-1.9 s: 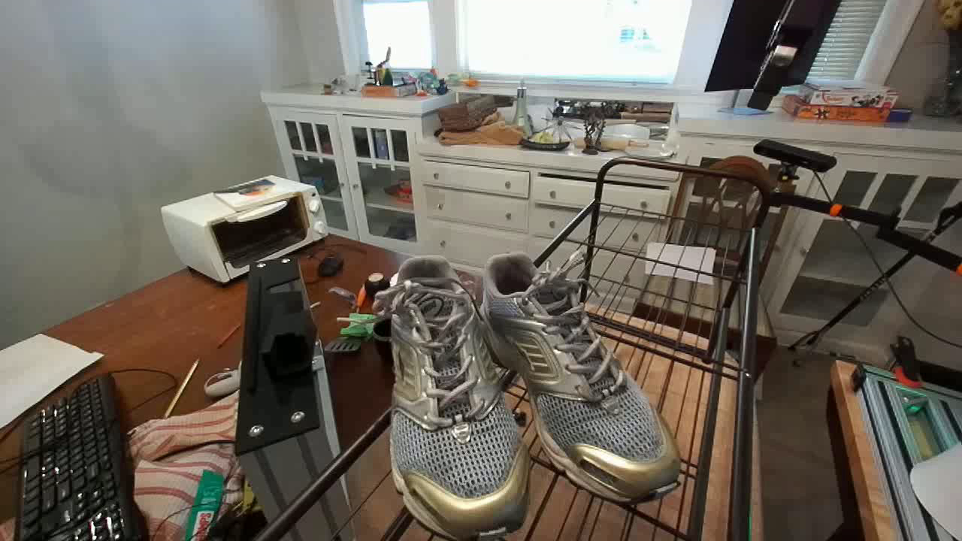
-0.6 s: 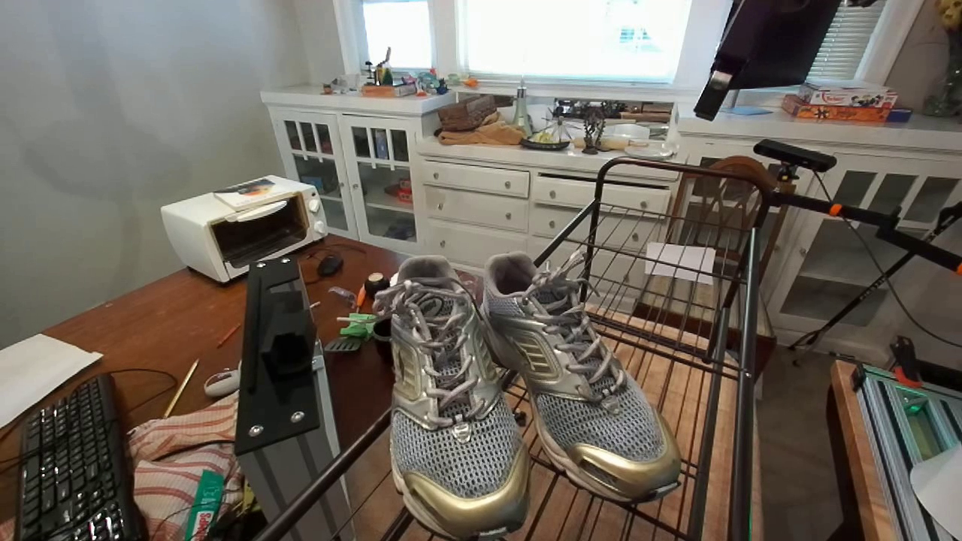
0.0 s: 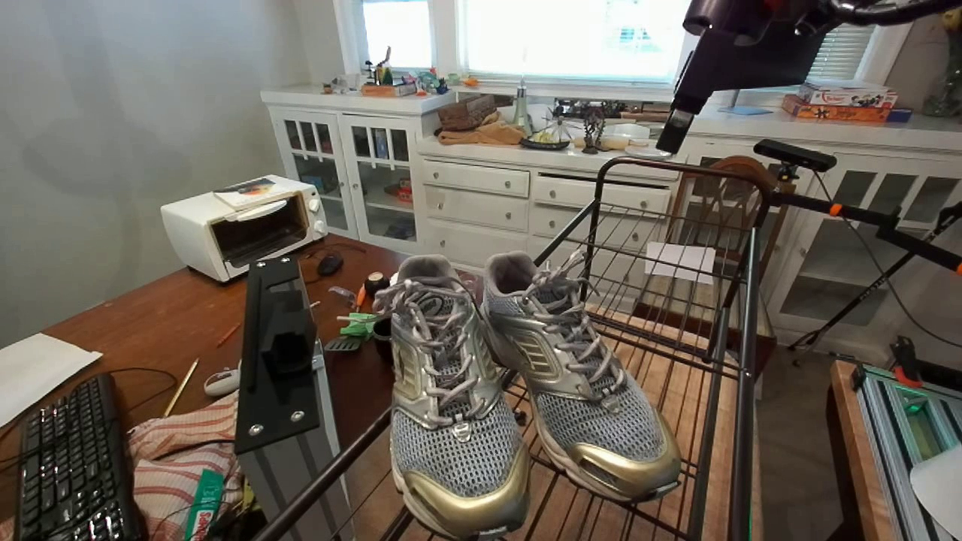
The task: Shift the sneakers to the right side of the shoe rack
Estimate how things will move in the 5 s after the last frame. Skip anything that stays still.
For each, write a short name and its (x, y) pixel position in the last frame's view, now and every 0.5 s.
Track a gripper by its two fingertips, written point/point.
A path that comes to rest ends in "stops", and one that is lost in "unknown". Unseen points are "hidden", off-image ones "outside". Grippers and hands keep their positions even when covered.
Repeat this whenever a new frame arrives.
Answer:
silver and gold sneaker: (579, 380) (579, 380) (579, 380) (579, 380) (579, 380) (579, 380) (579, 380) (582, 378) (596, 366) (614, 347) (647, 300)
gripper: (665, 150)/(665, 155) (658, 153)/(659, 158) (631, 149)/(626, 156) (592, 174)/(584, 187) (579, 190)/(567, 205) (567, 222)/(548, 239) (558, 246)/(534, 266) (555, 273)/(533, 294) (546, 290)/(539, 298) (545, 288)/(543, 290) (572, 256)/(571, 258)

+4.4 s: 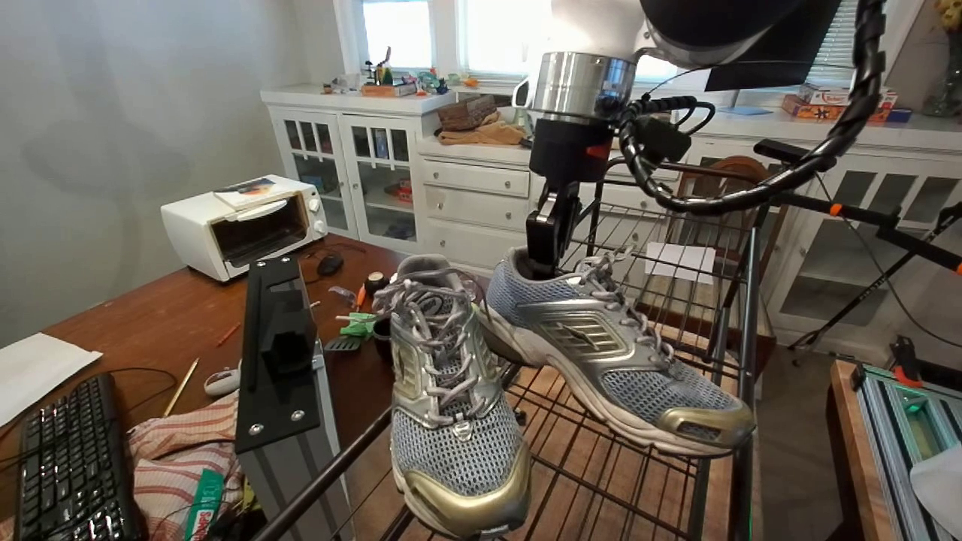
silver and gold sneaker: (607, 356) (641, 309) (674, 263) (703, 225) (710, 228) (693, 243) (685, 251) stops
gripper: (543, 289)/(542, 292) (564, 266)/(563, 268) (614, 214)/(613, 215) (645, 192)/(644, 194) (655, 192)/(655, 194) (646, 201)/(646, 204) (637, 191)/(636, 207) (600, 171)/(593, 191) (547, 177)/(523, 192) (503, 206)/(470, 222) (478, 233)/(442, 253)

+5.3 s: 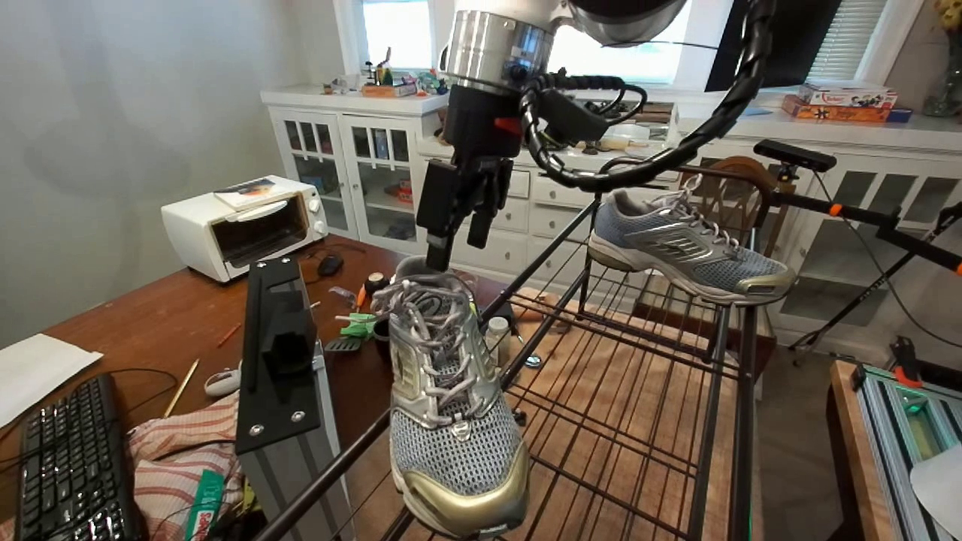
silver and gold sneaker: (452, 400) (452, 400) (452, 400) (453, 400) (489, 387) (541, 361) (581, 337) (620, 318) (643, 306) (643, 303) (645, 297)
gripper: (475, 247)/(439, 269) (468, 265)/(433, 290) (465, 269)/(428, 295) (462, 285)/(438, 302) (456, 297)/(451, 302) (471, 298)/(467, 302) (504, 277)/(502, 280) (544, 257)/(543, 261) (563, 256)/(562, 260) (568, 251)/(567, 255) (574, 242)/(573, 251)

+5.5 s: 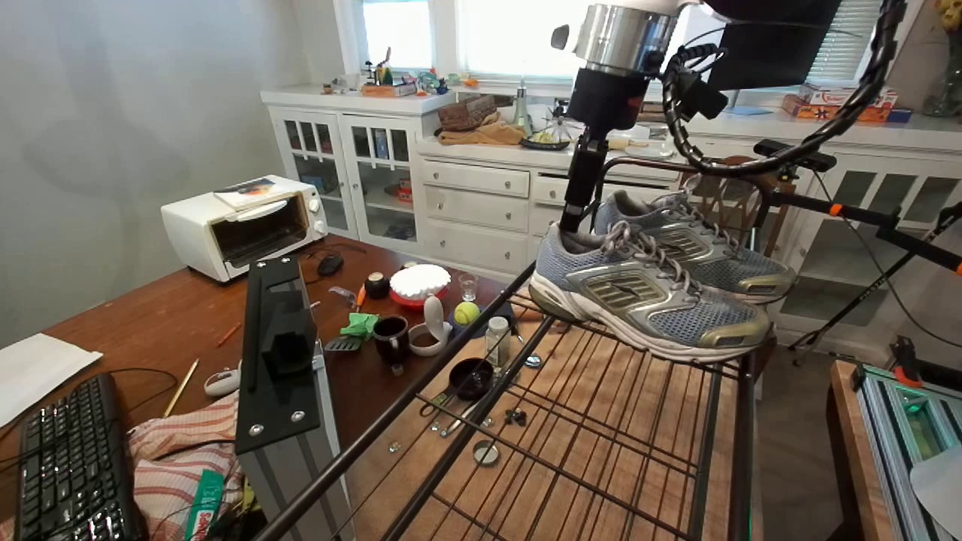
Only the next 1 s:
gripper: (573, 209)/(568, 231) (588, 173)/(573, 198) (621, 162)/(604, 189)

